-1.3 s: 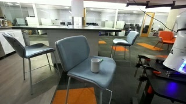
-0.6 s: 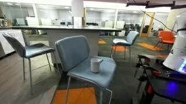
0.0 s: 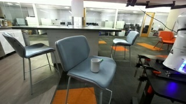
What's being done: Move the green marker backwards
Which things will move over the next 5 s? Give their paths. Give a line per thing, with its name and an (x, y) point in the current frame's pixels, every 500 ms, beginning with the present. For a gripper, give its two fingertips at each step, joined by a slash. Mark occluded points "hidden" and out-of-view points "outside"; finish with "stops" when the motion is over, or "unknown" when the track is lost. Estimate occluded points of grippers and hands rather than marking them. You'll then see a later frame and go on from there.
gripper: (131, 6)/(129, 3) (118, 27)/(112, 26) (116, 37)/(108, 37) (118, 46)/(109, 47) (115, 52)/(106, 53) (115, 53)/(106, 54) (109, 58)/(101, 58) (105, 60)/(98, 59) (102, 62)/(96, 61) (99, 62)/(98, 61) (97, 60)/(96, 60)

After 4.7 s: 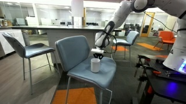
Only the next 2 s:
green marker: (98, 61) (95, 59) (93, 60) (90, 61) (87, 60)
gripper: (99, 61)/(97, 61) (96, 60)/(94, 60) (93, 60)/(92, 60) (93, 61)/(90, 60) (94, 59)/(88, 58)

